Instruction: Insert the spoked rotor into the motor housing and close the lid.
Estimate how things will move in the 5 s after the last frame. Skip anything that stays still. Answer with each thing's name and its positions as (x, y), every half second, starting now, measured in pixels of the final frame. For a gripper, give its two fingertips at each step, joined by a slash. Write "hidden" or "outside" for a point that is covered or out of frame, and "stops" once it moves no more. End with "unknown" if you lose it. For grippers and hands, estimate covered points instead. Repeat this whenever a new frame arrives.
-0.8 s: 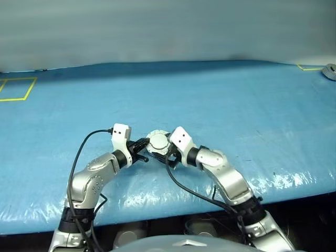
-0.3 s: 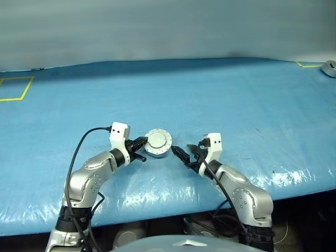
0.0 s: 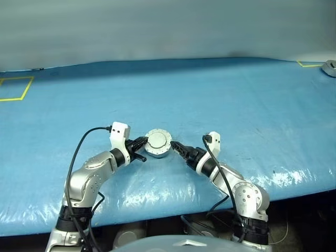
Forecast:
round gray motor housing with lid: (158, 143) (156, 143) (156, 142) (154, 142) (162, 138) (153, 133) (143, 127) (142, 128) (138, 122) (136, 110) (134, 104)
left gripper: (148, 138)/(147, 140) (146, 138)/(145, 140) (145, 137)/(144, 140) (144, 137)/(143, 139) (142, 133)/(139, 138) (143, 127)/(141, 138) (143, 121)/(143, 138) (145, 120)/(143, 135) (140, 115)/(138, 128) (139, 103)/(138, 114) (137, 98)/(135, 108)
right gripper: (170, 142)/(177, 148) (165, 138)/(169, 146) (164, 140)/(168, 148) (163, 142)/(166, 149) (171, 138)/(172, 146) (163, 133)/(165, 142) (155, 128)/(158, 138) (153, 129)/(158, 139) (156, 147)/(168, 142) (160, 158)/(178, 143) (163, 158)/(181, 144)

